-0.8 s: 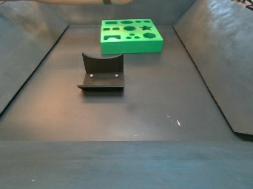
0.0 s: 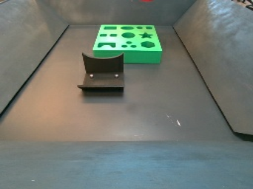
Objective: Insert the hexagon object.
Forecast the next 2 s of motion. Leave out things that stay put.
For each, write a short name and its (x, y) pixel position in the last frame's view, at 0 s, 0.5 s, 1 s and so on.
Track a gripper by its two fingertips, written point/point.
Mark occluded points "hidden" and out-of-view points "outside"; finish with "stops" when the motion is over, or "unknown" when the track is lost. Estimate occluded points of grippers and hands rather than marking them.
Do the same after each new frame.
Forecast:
red hexagonal peg: (147, 0) (146, 5) (148, 26) (146, 32) (145, 37)
robot gripper: outside outside (139, 21)/(157, 24) (138, 28)/(155, 31) (137, 34)/(153, 37)

